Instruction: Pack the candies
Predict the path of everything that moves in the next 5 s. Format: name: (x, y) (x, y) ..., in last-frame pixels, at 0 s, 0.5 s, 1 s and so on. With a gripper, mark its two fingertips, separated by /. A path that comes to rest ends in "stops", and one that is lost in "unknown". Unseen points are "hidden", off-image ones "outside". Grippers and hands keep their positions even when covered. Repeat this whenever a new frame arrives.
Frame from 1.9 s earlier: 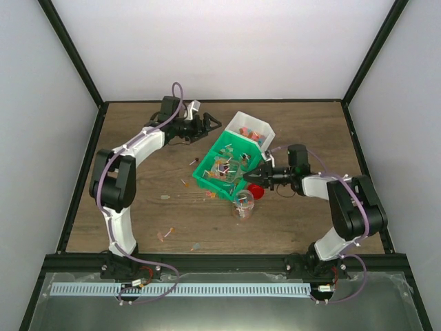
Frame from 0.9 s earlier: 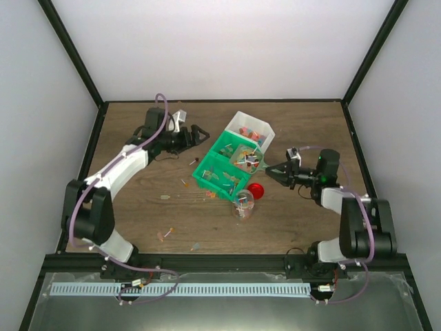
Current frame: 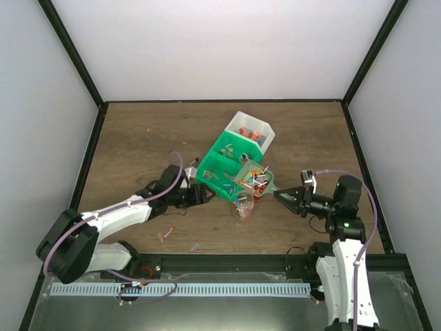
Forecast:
green and white three-compartment bin: (235, 155) (238, 153) (247, 137) (247, 136) (249, 138) (251, 143) stops
pale green slotted scoop: (257, 181) (261, 181) (263, 176) (263, 175) (264, 174) (265, 172) (266, 184) (269, 192) (271, 196) stops
dark lollipop with white stick: (194, 161) hidden (193, 163) (186, 167) (187, 172) (195, 168) (196, 162) hidden hidden hidden (189, 159)
robot's left gripper: (202, 198)/(216, 194) (207, 183)/(222, 178) (206, 151)/(217, 149) (200, 151)/(213, 148) (204, 147)/(210, 146) (203, 142)/(210, 142) (193, 131)/(214, 130) (196, 161)/(219, 160) (198, 196)/(221, 195) (203, 196)/(226, 195) (204, 196)/(226, 195)
robot's right gripper: (275, 193)/(275, 194) (278, 194)/(278, 196) (280, 189)/(281, 190) (280, 189)/(280, 190) (280, 187)/(281, 188) (282, 184)/(282, 186) (282, 196)/(283, 197) (283, 206)/(284, 207) stops

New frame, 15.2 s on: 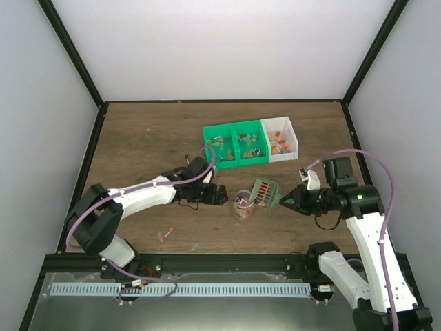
pale green slotted scoop: (267, 194) (273, 185) (282, 178) (292, 172) (296, 175) (298, 176) (296, 174) (292, 173) (292, 176) (292, 180) (292, 181)
robot's left gripper: (206, 198)/(228, 199) (205, 198)/(227, 199) (201, 195)/(223, 196) (194, 189)/(217, 189) (196, 169)/(220, 165) (196, 163)/(220, 159) (187, 149)/(209, 144) (188, 138)/(209, 134) (181, 132)/(204, 127) (169, 142)/(194, 136) (158, 154)/(183, 148)
robot's right gripper: (281, 202)/(283, 202) (280, 196)/(282, 196) (273, 182)/(274, 183) (298, 177)/(298, 179) (302, 186)/(302, 188) (310, 170)/(316, 186) (307, 180)/(309, 183) (297, 173)/(304, 184) (290, 179)/(301, 189) (265, 192)/(274, 196) (267, 185)/(272, 187)

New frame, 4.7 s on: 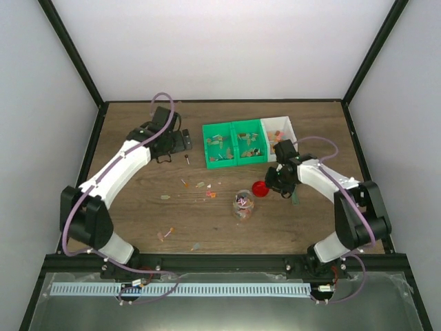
red jar lid: (260, 189) (260, 186) (259, 181) (255, 172) (246, 181) (242, 195) (243, 198) (245, 197) (250, 198) stops
robot's left gripper: (163, 147)/(188, 141) (158, 155)/(183, 149) (162, 156)/(182, 152) (188, 161)/(205, 153) (214, 178)/(230, 174) (215, 197)/(232, 193) (215, 204)/(233, 200) (218, 204)/(234, 201) (223, 200)/(240, 197) (226, 198)/(242, 195) (231, 199)/(247, 197)
robot's right gripper: (266, 186)/(273, 189) (267, 186)/(271, 187) (268, 188)/(268, 188) (264, 173)/(264, 173) (250, 182)/(250, 182) (247, 199)/(247, 199) (247, 201)/(248, 201) (247, 200)/(250, 201) (247, 197)/(252, 199) stops

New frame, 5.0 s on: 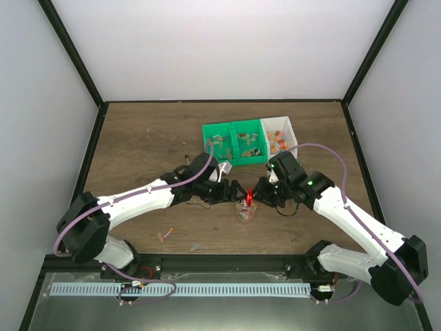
robot's right gripper: (250, 196)/(255, 198) (256, 197)/(261, 200) (257, 199)/(263, 201) (260, 203)/(265, 205) (262, 201)/(268, 203) (263, 200)/(268, 202) (260, 199)/(266, 201) (264, 198)/(270, 200) (263, 189)/(268, 190) (254, 194)/(259, 196) (252, 189)/(257, 190)

